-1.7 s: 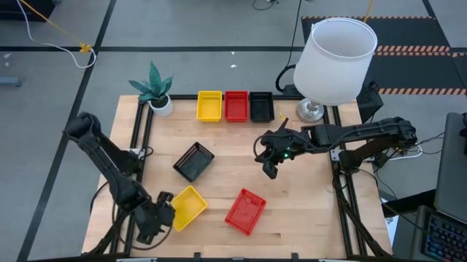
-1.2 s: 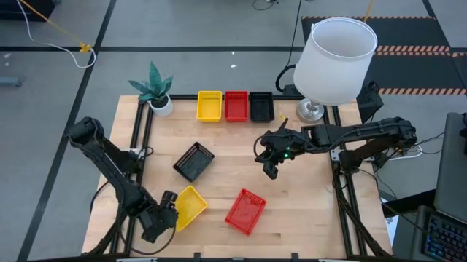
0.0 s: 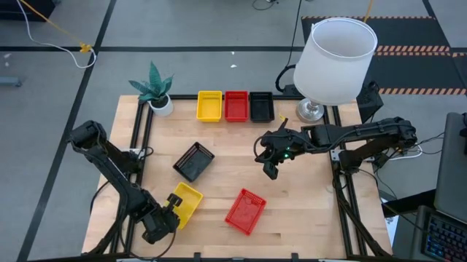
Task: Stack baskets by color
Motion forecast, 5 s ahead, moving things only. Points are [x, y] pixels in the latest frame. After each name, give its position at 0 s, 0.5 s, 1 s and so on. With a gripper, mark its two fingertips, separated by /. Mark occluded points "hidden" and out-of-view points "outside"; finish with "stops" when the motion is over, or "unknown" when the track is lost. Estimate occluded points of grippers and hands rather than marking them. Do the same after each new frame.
yellow plastic basket: [182, 206] [184, 213] [189, 213] [198, 195] [205, 165] [207, 136] [208, 106] [207, 94] [208, 99] stops
robot's left gripper: [174, 224]/[173, 224] [175, 231]/[175, 231] [180, 226]/[179, 226] [188, 212]/[188, 212] [197, 180]/[197, 180] [203, 140]/[202, 140] [208, 112]/[208, 113] [205, 99]/[205, 100] [210, 103]/[210, 103] [210, 101]/[210, 102] [213, 104]/[213, 105]
robot's right gripper: [255, 160]/[255, 160] [255, 160]/[255, 160] [255, 162]/[255, 162] [256, 169]/[256, 169] [258, 179]/[258, 179] [259, 170]/[259, 170] [267, 147]/[267, 147] [268, 145]/[268, 145] stops

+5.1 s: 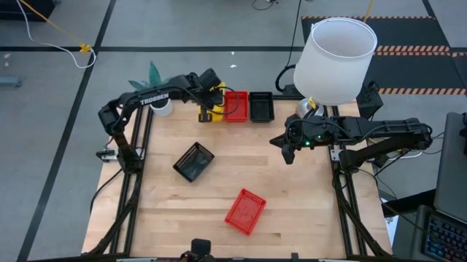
robot's left gripper: [213, 104]/[213, 105] [211, 104]/[211, 107] [210, 103]/[210, 107] [210, 103]/[210, 107] [212, 105]/[212, 109] [207, 103]/[207, 114] [210, 108]/[210, 115] [209, 118]/[209, 118] [209, 115]/[209, 115] stops

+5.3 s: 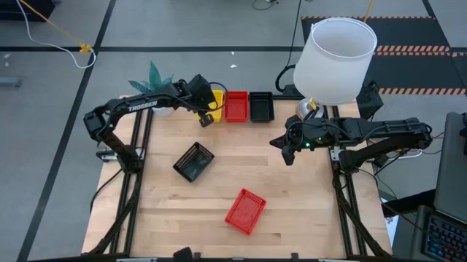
black plastic basket: [193, 162] [193, 162] [193, 162] [193, 162] [192, 162] [195, 160] [200, 156] [213, 141] [240, 133] [244, 132] [249, 131]
robot's left gripper: [210, 110]/[210, 110] [205, 134]/[205, 134] [191, 167]/[191, 168] [185, 174]/[183, 180] [181, 172]/[178, 182] [185, 176]/[184, 179] [198, 169]/[198, 170] [215, 153]/[215, 153] [242, 145]/[243, 146] [255, 142]/[255, 143] [255, 142]/[255, 143]
robot's right gripper: [270, 143]/[270, 143] [270, 146]/[270, 146] [271, 156]/[271, 156] [261, 162]/[261, 162] [246, 153]/[246, 153] [244, 147]/[244, 147] [244, 147]/[244, 147] [247, 133]/[247, 131] [255, 140]/[255, 134] [260, 143]/[260, 137] [258, 143]/[257, 137]

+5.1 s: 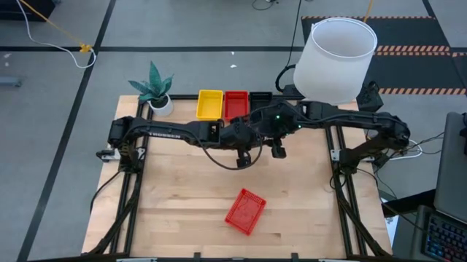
black plastic basket: [250, 131] [247, 132] [247, 132] [247, 133] [251, 127] [256, 117] [261, 106] [265, 93] [270, 82] [263, 88] [259, 94]
robot's left gripper: [255, 142]/[255, 143] [256, 143]/[256, 143] [258, 143]/[258, 144] [251, 138]/[254, 147] [211, 141]/[215, 148] [203, 154]/[206, 158] [207, 165]/[209, 170] [212, 169]/[214, 173] stops
robot's right gripper: [258, 144]/[257, 138] [258, 145]/[258, 141] [258, 143]/[258, 143] [259, 143]/[259, 143] [262, 139]/[262, 139] [267, 136]/[267, 135] [274, 125]/[274, 125] [276, 112]/[276, 112] [279, 99]/[279, 99] [274, 99]/[274, 99] [267, 108]/[267, 108]

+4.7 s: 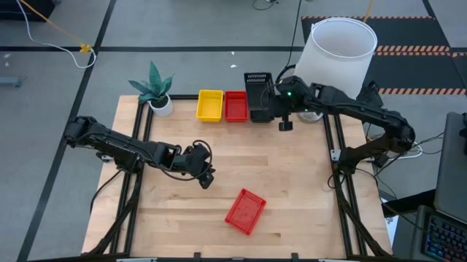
black plastic basket: [259, 92] [260, 95] [260, 98] [260, 101] [260, 103] stops
robot's left gripper: [212, 166]/[215, 170] [212, 166]/[215, 170] [213, 161]/[216, 165] [213, 161]/[216, 165] [213, 161]/[216, 165] [213, 161]/[216, 165] [213, 163]/[216, 167] [216, 170]/[218, 174] [219, 184]/[220, 189] [216, 198]/[215, 205] [227, 211]/[222, 225]
robot's right gripper: [269, 105]/[269, 105] [268, 109]/[268, 109] [270, 112]/[270, 112] [270, 116]/[270, 116] [268, 116]/[268, 116] [267, 118]/[267, 116] [269, 118]/[270, 112] [269, 133]/[271, 127] [267, 153]/[269, 149] [268, 150]/[270, 145] [277, 147]/[278, 142]

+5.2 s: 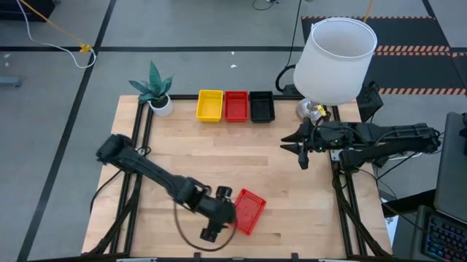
red plastic basket: [245, 212] [245, 212] [245, 212] [247, 202] [244, 183] [242, 165] [239, 146] [235, 113] [235, 91] [237, 84] [236, 90]
robot's left gripper: [232, 214]/[227, 227] [240, 222]/[236, 232] [239, 223]/[236, 230] [240, 219]/[240, 220] [247, 201]/[247, 202] [244, 174]/[244, 175] [237, 159]/[237, 160] [233, 129]/[233, 129] [231, 103]/[231, 104] [238, 101]/[238, 101] [236, 108]/[236, 109]
robot's right gripper: [280, 146]/[281, 141] [282, 145]/[283, 139] [282, 145]/[283, 140] [284, 146]/[284, 140] [284, 145]/[284, 139] [284, 141]/[284, 135] [283, 133]/[284, 128] [283, 127]/[285, 122] stops

